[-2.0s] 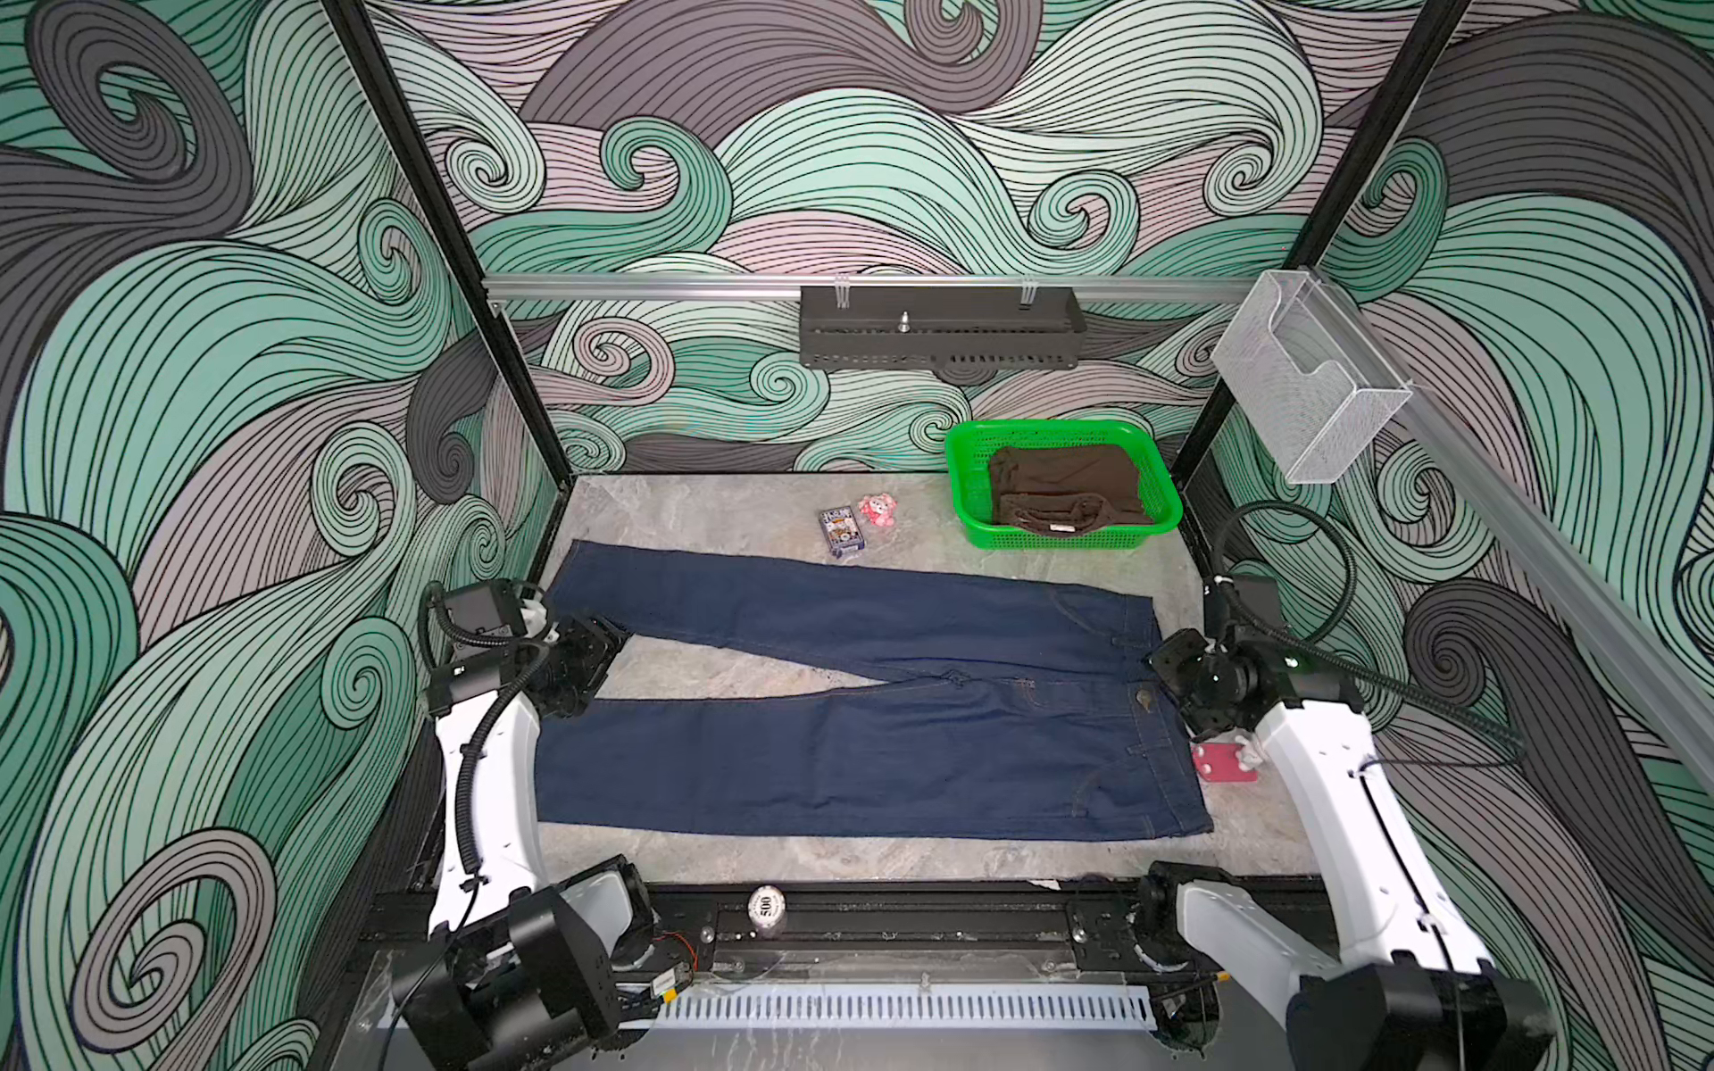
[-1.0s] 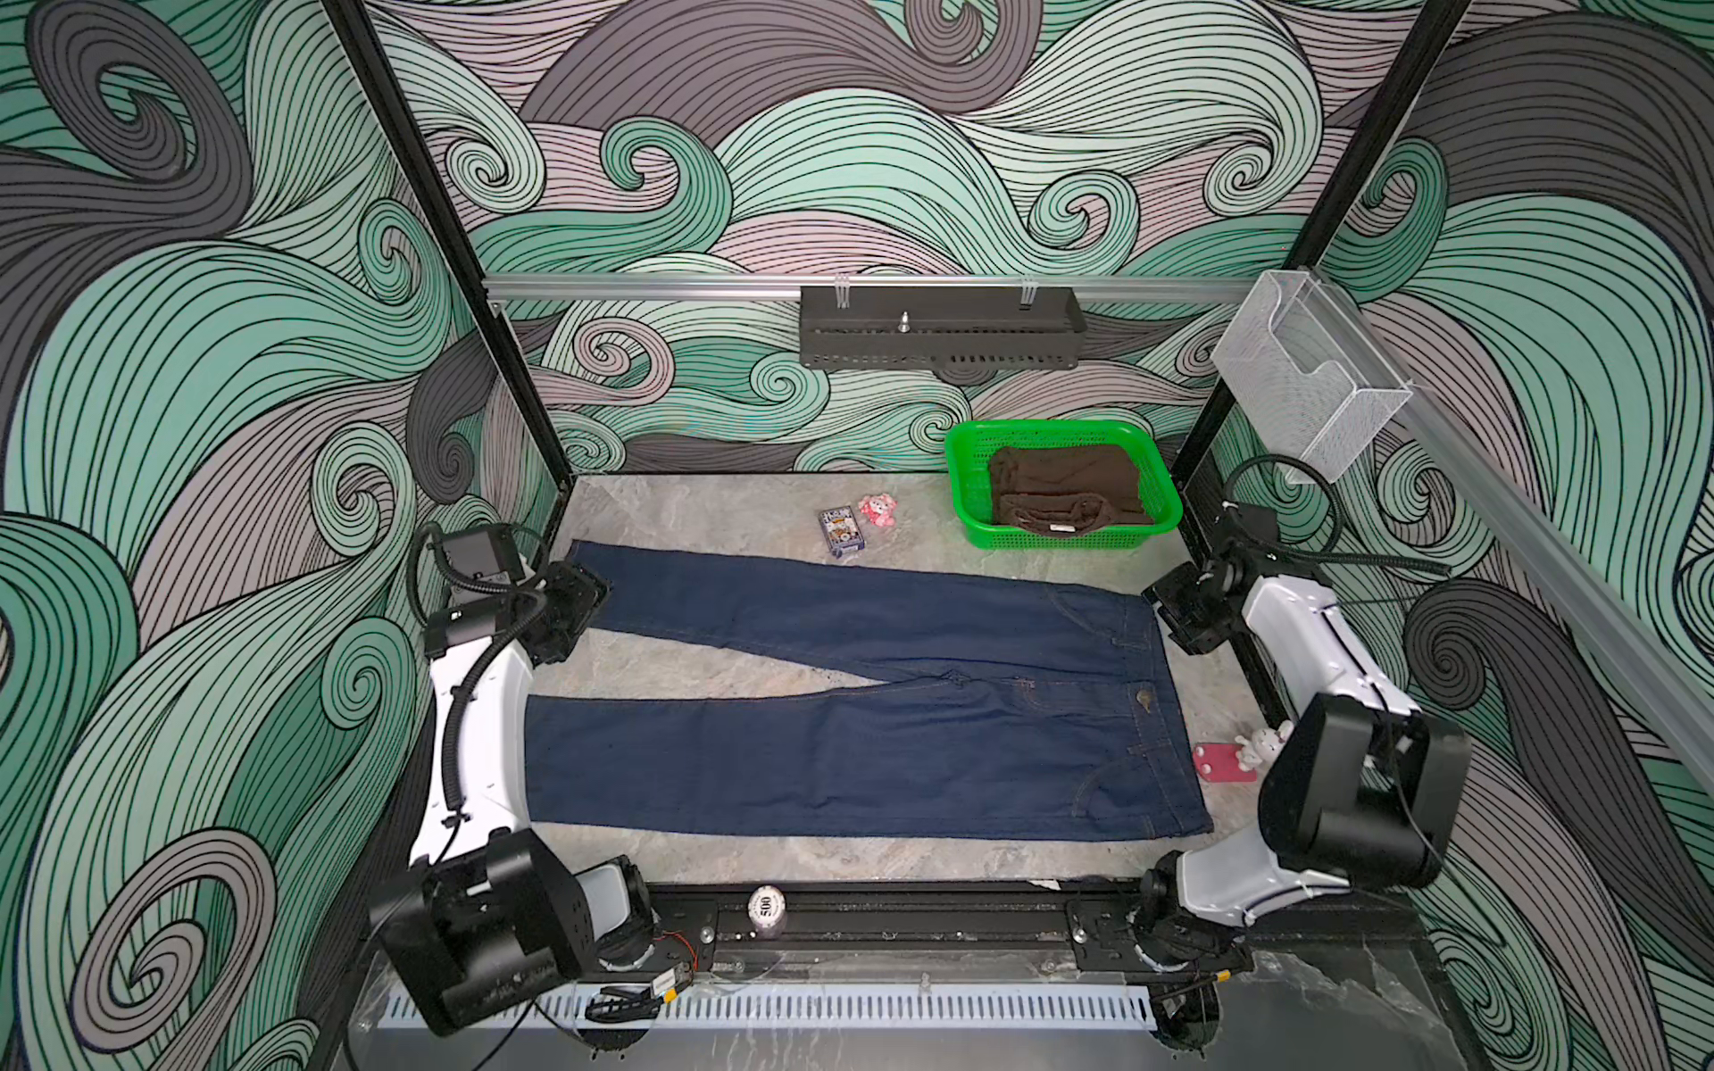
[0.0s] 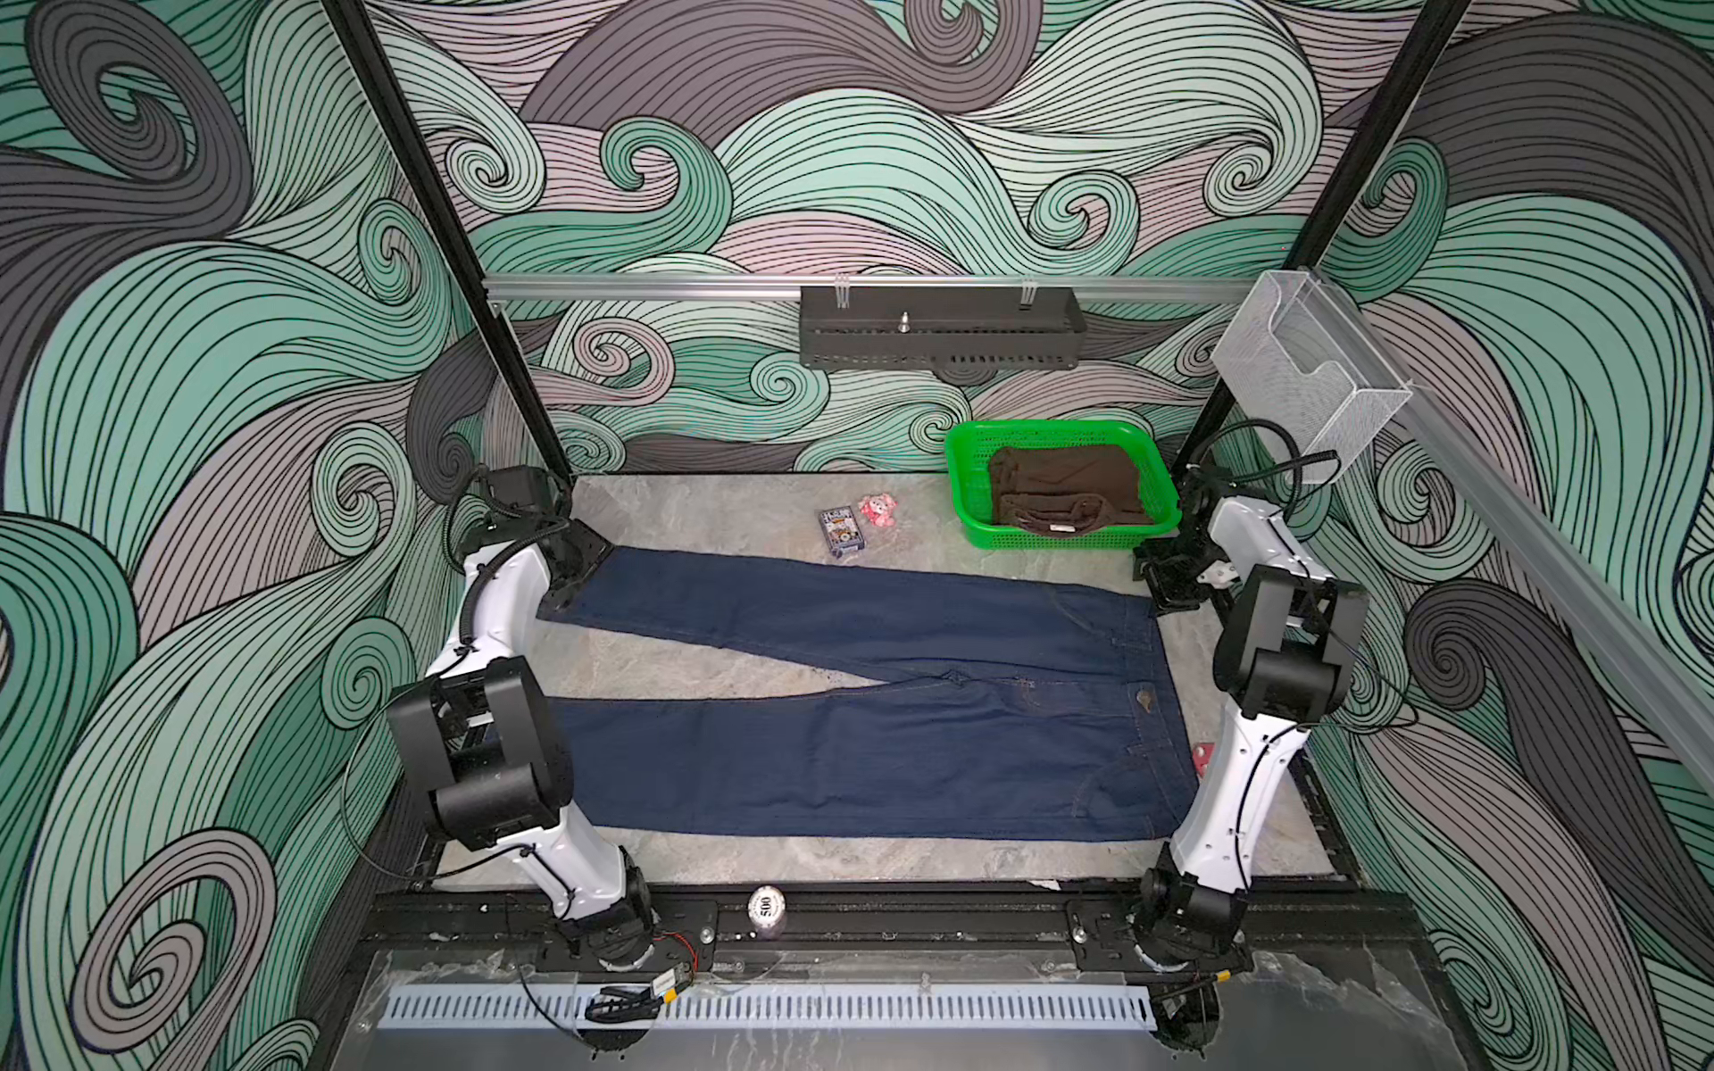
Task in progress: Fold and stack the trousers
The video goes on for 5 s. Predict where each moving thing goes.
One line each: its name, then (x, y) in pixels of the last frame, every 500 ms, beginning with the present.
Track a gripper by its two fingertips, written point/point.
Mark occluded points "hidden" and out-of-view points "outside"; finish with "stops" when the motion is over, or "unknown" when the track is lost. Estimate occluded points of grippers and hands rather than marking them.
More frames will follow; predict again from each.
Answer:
robot's left gripper: (573, 587)/(602, 551) (560, 585)/(590, 548) (551, 585)/(581, 548) (529, 572)/(562, 534) (534, 569)/(567, 532) (600, 550)/(619, 525) (637, 591)/(648, 575) (634, 636)/(649, 615) (569, 569)/(597, 536) (547, 593)/(566, 563) (548, 618)/(567, 582)
robot's right gripper: (1140, 581)/(1153, 615) (1143, 581)/(1151, 611) (1139, 588)/(1145, 615) (1142, 606)/(1147, 621) (1143, 610)/(1144, 611) (1128, 620)/(1129, 622) (1135, 642)/(1136, 643) (1167, 668)/(1168, 669) (1182, 679)/(1182, 681) (1184, 666)/(1184, 668) (1170, 653)/(1171, 654)

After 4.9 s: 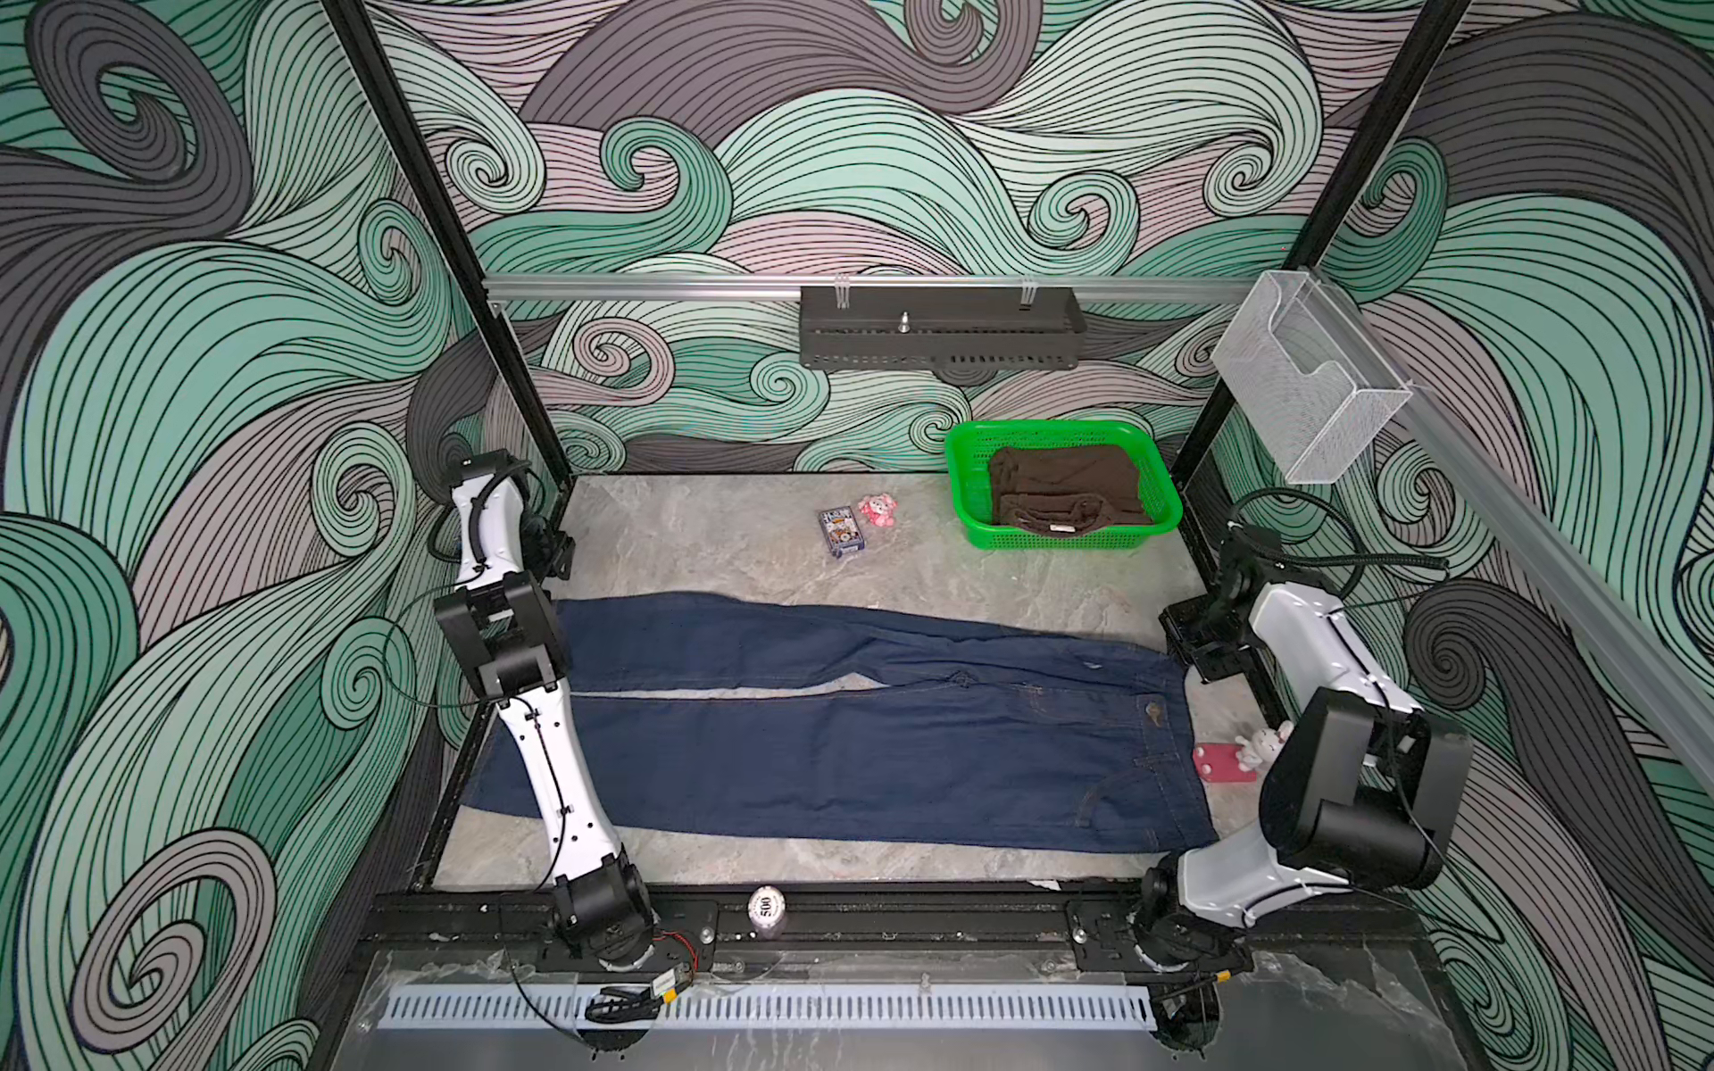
dark blue jeans: (852, 731) (852, 731) (852, 731) (852, 731) (854, 726) (863, 700) (873, 675) (880, 639) (883, 649) (884, 672) (888, 682)
robot's left gripper: (548, 613)/(566, 578) (555, 621)/(573, 586) (562, 609)/(577, 581) (550, 620)/(560, 606) (555, 614)/(555, 612) (522, 544)/(523, 543) (535, 509)/(535, 507) (545, 468)/(546, 466) (555, 515)/(555, 514) (521, 561)/(521, 560) (513, 627)/(513, 625)
robot's right gripper: (1173, 657)/(1174, 658) (1163, 649)/(1164, 651) (1165, 652)/(1166, 653) (1164, 653)/(1165, 654) (1165, 653)/(1166, 654) (1191, 623)/(1191, 625) (1182, 567)/(1183, 569) (1186, 523)/(1186, 524) (1190, 529)/(1190, 531) (1190, 563)/(1190, 565) (1211, 571)/(1211, 572)

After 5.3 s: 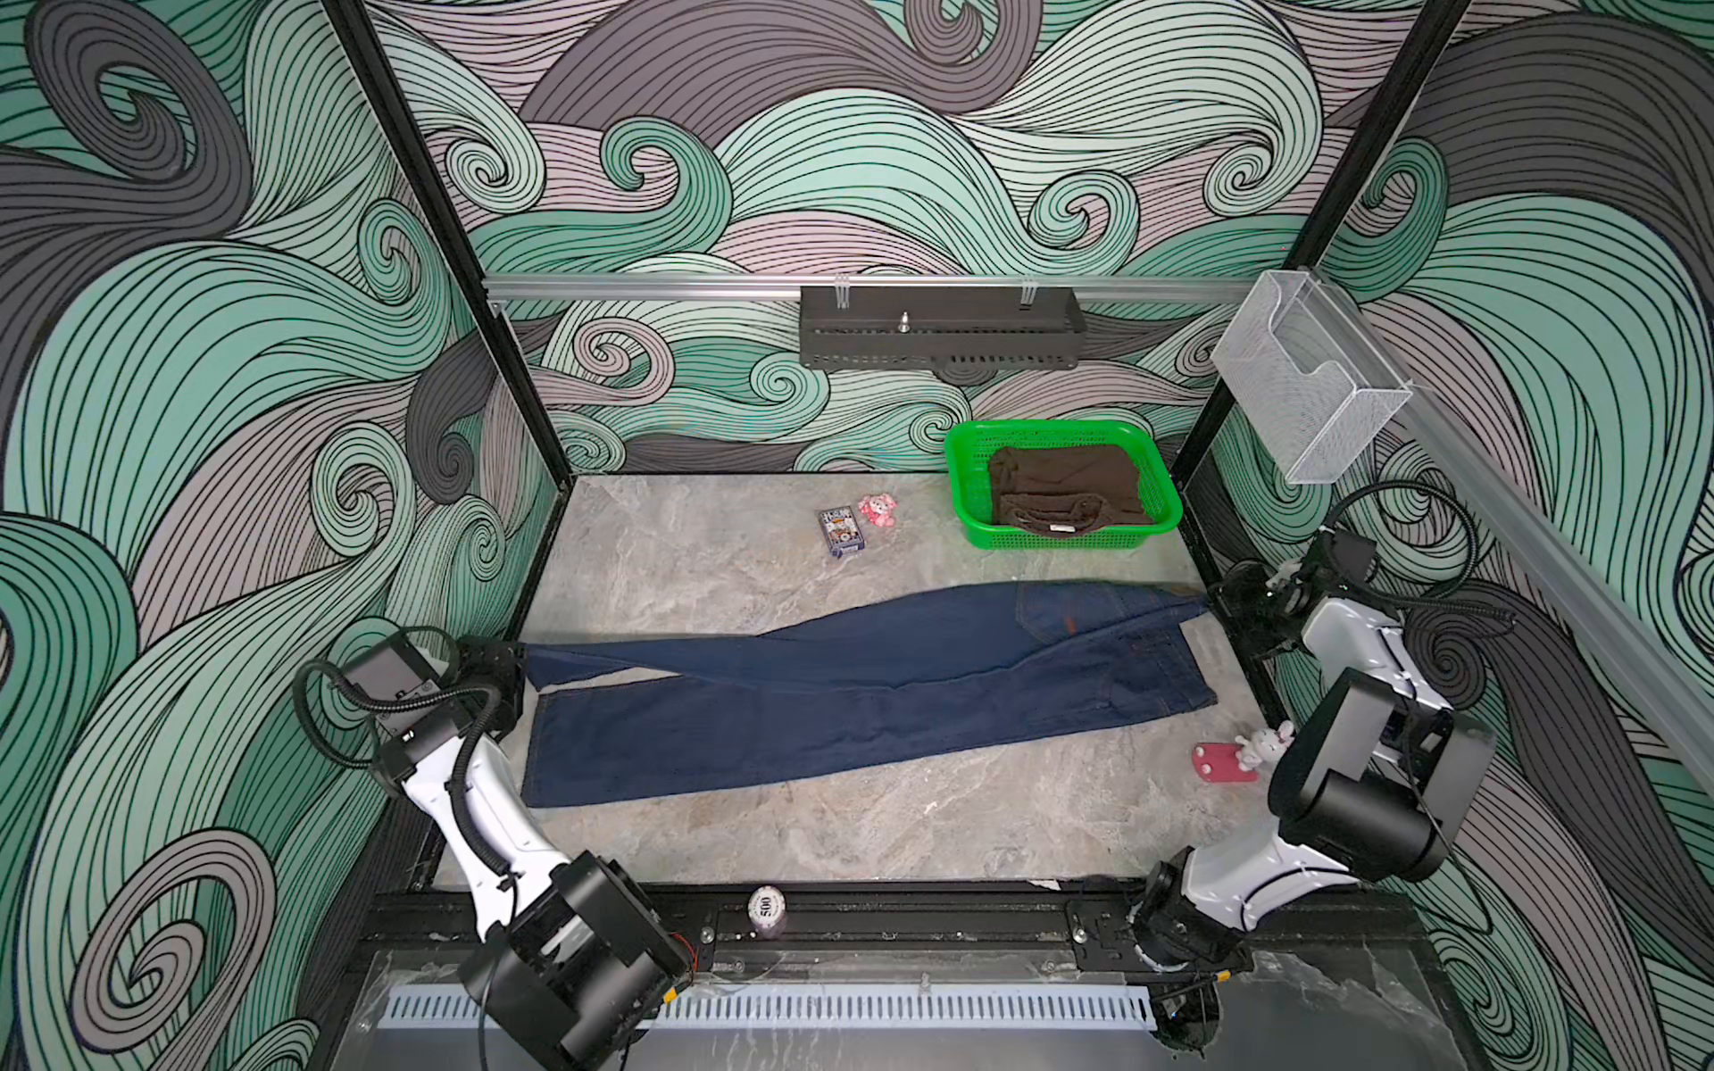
robot's left gripper: (520, 649)/(520, 647) (526, 702)/(526, 700) (508, 711)/(508, 709) (531, 739)/(531, 737) (527, 745)/(527, 744) (512, 731)/(512, 729) (525, 760)/(525, 758) (528, 789)/(517, 745) (548, 740)/(545, 690) (595, 761)/(605, 714) (595, 737)/(610, 696)
robot's right gripper: (1210, 601)/(1211, 602) (1218, 624)/(1219, 625) (1231, 632)/(1232, 633) (1218, 668)/(1219, 669) (1220, 677)/(1221, 678) (1226, 668)/(1227, 669) (1220, 694)/(1222, 697) (1216, 682)/(1240, 717) (1134, 597)/(1164, 623) (996, 667)/(1027, 680) (997, 673)/(1028, 690)

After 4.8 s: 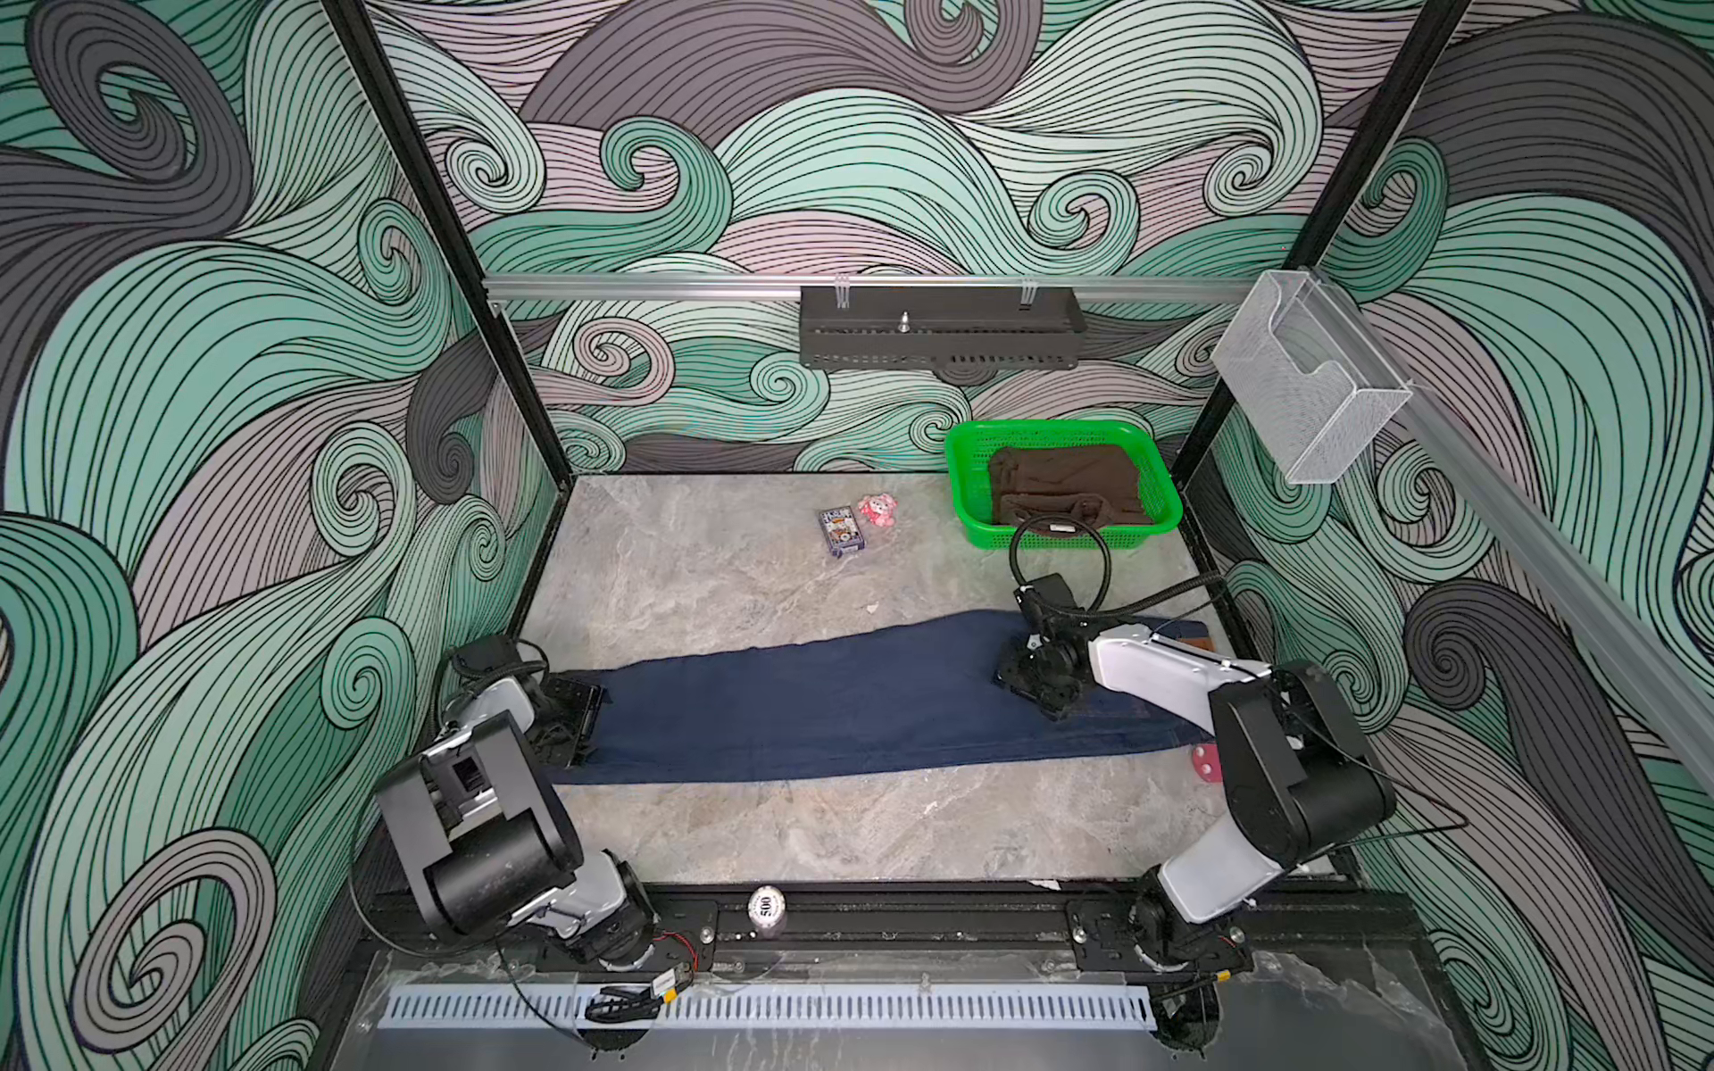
dark blue jeans: (895, 696) (902, 679) (904, 670) stops
robot's left gripper: (596, 747)/(609, 704) (602, 709)/(618, 671) (614, 667)/(634, 634) (571, 604)/(602, 568) (564, 642)/(599, 609) (540, 635)/(581, 604) (553, 635)/(594, 607) (593, 619)/(599, 615) (669, 586)/(670, 586) (642, 602)/(644, 602) (531, 597)/(572, 582)
robot's right gripper: (996, 678)/(1027, 693) (1006, 658)/(1033, 679) (1040, 646)/(1065, 671) (1021, 624)/(1049, 644) (1002, 648)/(1034, 662) (1032, 655)/(1064, 671) stops

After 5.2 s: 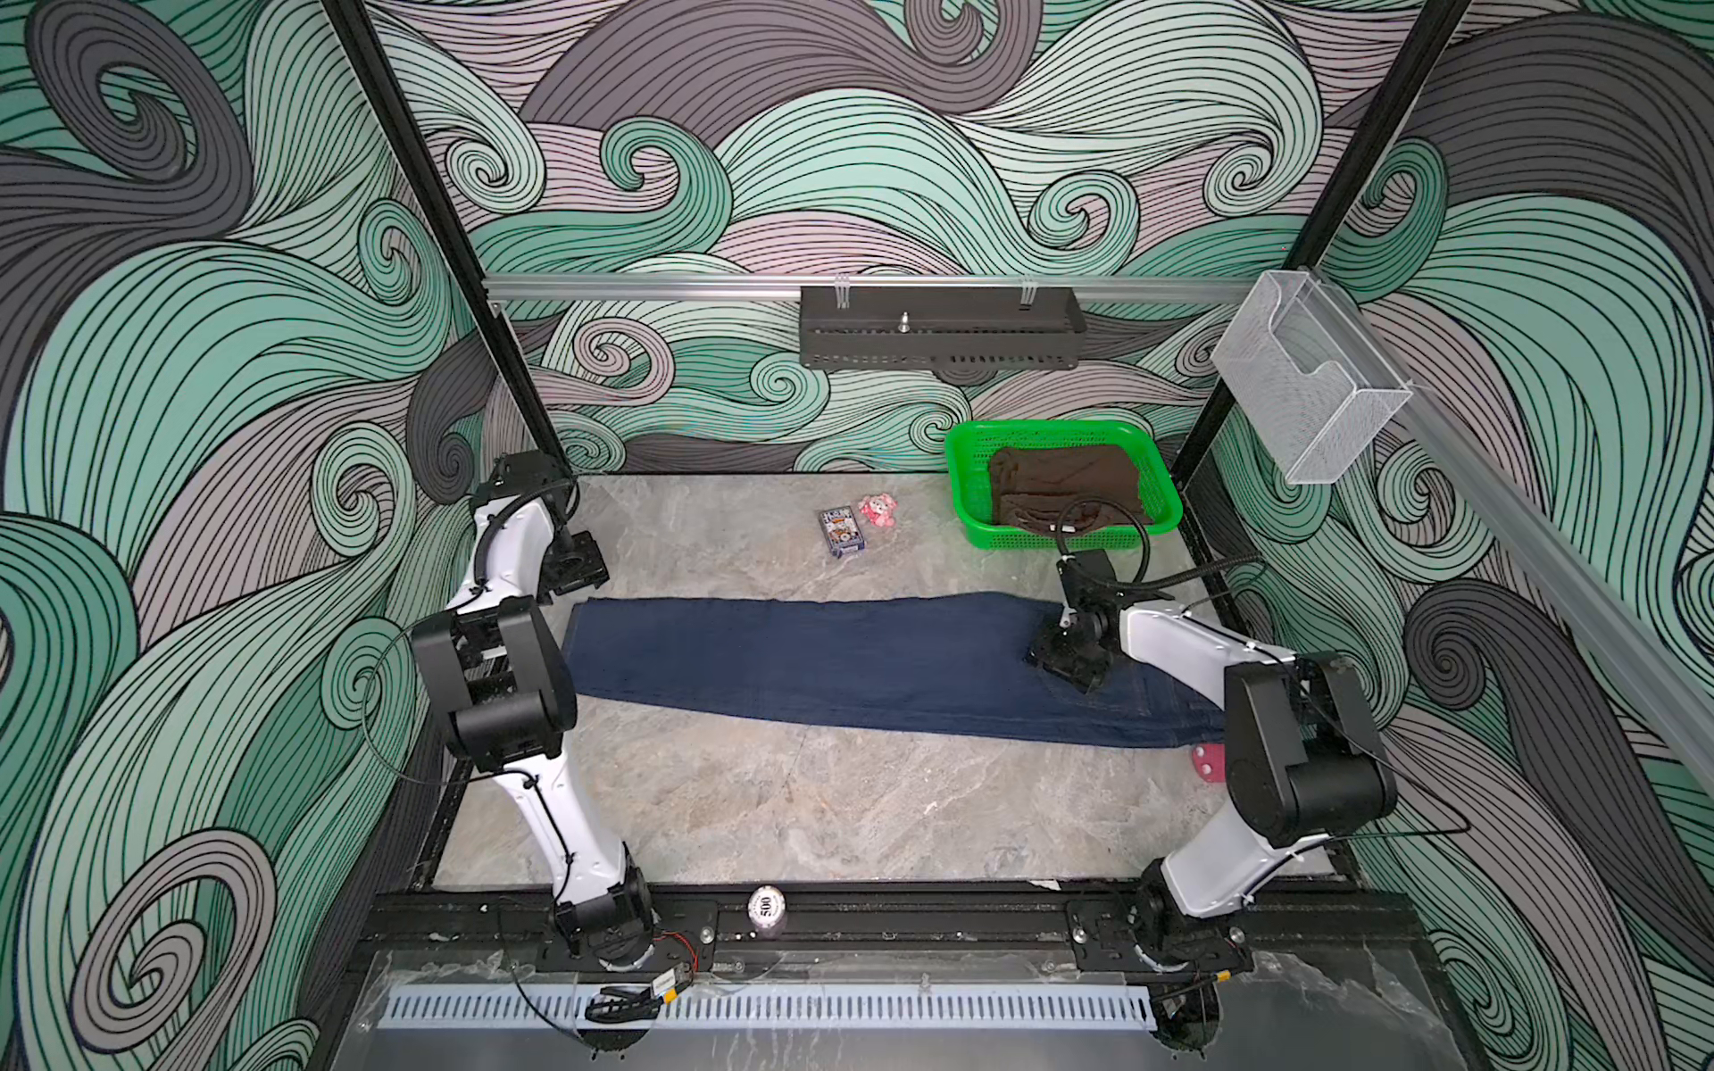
dark blue jeans: (905, 664) (905, 664) (905, 664) (905, 664) (905, 664) (905, 664) (879, 659) (843, 651) (864, 653) (892, 654) (911, 657)
robot's left gripper: (554, 601)/(597, 584) (518, 626)/(561, 605) (546, 643)/(596, 613) (569, 645)/(608, 618) (580, 647)/(612, 623) (599, 642)/(601, 640) (582, 628)/(584, 626) (533, 591)/(534, 590) (603, 587)/(605, 586) (717, 592)/(719, 591) (799, 608)/(801, 607)
robot's right gripper: (1025, 659)/(1056, 673) (990, 650)/(1020, 662) (961, 659)/(992, 666) (935, 666)/(965, 672) (925, 656)/(954, 663) (920, 660)/(948, 668) (920, 660)/(949, 668) (922, 657)/(952, 665) (929, 654)/(958, 661) (933, 656)/(962, 663) (962, 639)/(992, 648)

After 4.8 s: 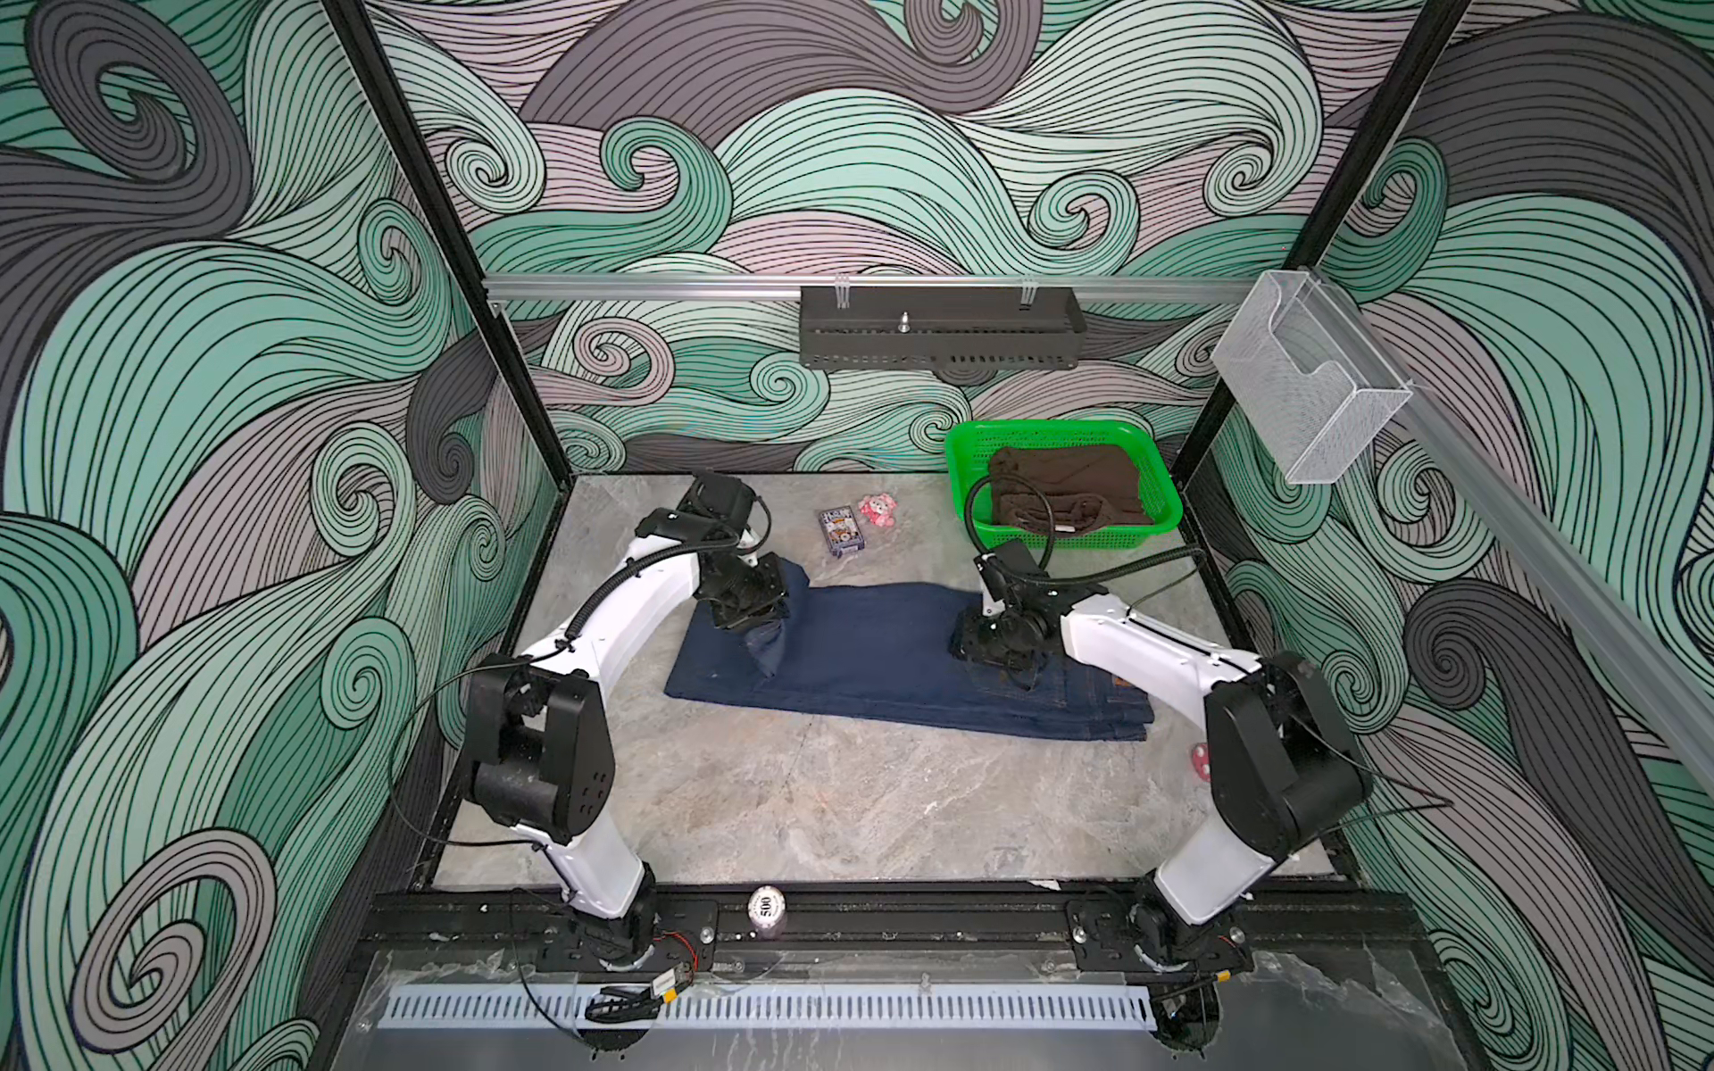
dark blue jeans: (908, 656) (919, 659) (921, 659) (921, 659) (921, 659) (921, 659) (921, 659) (921, 659) (916, 658) (833, 653) (806, 648)
robot's left gripper: (784, 614)/(786, 613) (829, 613)/(831, 612) (845, 627)/(847, 626) (853, 625)/(889, 610) (731, 548)/(774, 527) (683, 624)/(727, 607) (695, 650)/(726, 635) (708, 661)/(726, 651) (721, 655)/(723, 654) (633, 638)/(634, 637) (595, 634)/(597, 633)
robot's right gripper: (951, 646)/(981, 654) (972, 638)/(1003, 647) (974, 641)/(1005, 651) (974, 641)/(1005, 650) (930, 619)/(961, 624) (984, 646)/(1016, 653) (1023, 650)/(1055, 661) (1026, 647)/(1056, 661) (1035, 644)/(1064, 660) (1053, 644)/(1086, 661) (999, 658)/(1028, 674)

